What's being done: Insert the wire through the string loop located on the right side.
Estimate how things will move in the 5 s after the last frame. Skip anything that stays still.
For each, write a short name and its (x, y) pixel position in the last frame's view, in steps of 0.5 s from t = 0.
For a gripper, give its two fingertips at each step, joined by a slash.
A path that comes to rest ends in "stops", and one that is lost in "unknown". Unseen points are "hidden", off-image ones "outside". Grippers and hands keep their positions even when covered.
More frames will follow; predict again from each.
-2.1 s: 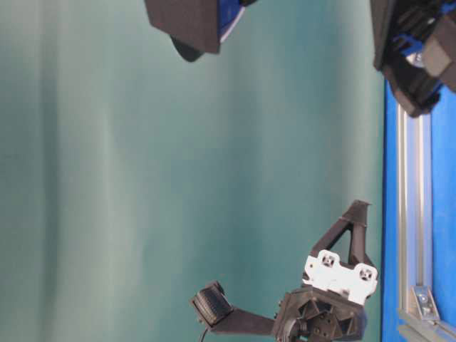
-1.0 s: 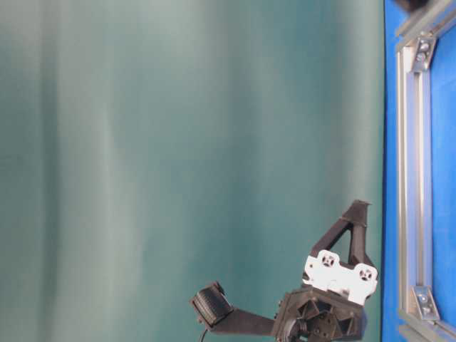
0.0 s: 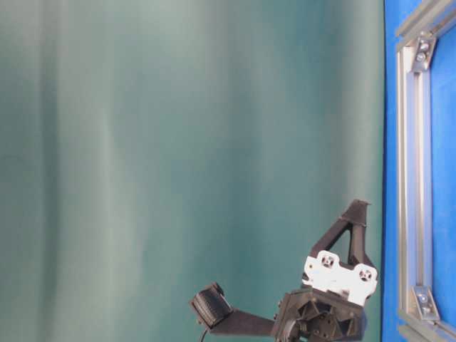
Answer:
left gripper: (363, 201)/(361, 201) (362, 201)/(360, 201) (362, 200)/(360, 200) (362, 200)/(360, 200) (362, 200)/(360, 200) (362, 199)/(360, 199) (362, 199)/(360, 199) (362, 199)/(360, 199) (362, 199)/(360, 199) (371, 197)/(368, 196) (390, 190)/(386, 190)

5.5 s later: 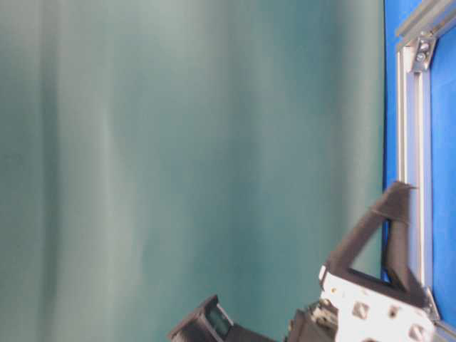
left gripper: (407, 185)/(403, 184) (455, 199)/(454, 197) (452, 119)/(447, 117) outside outside outside outside outside outside outside outside

